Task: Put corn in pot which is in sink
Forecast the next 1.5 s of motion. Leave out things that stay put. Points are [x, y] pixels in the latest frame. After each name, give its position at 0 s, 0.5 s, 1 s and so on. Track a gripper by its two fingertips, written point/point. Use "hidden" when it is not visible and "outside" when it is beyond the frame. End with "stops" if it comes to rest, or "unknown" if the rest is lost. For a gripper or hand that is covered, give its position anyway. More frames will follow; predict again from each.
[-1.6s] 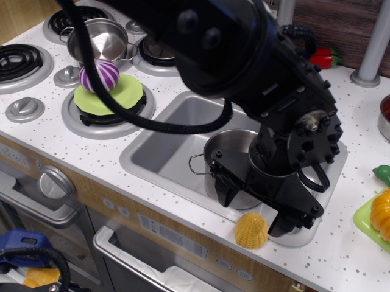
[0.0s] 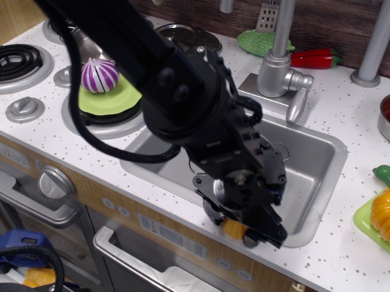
yellow toy corn: [235, 223] [233, 191] [231, 159] [239, 164]
black gripper: [215, 221]/[250, 244] [217, 189]/[244, 211] [219, 158]/[238, 178] [216, 141]/[238, 166]

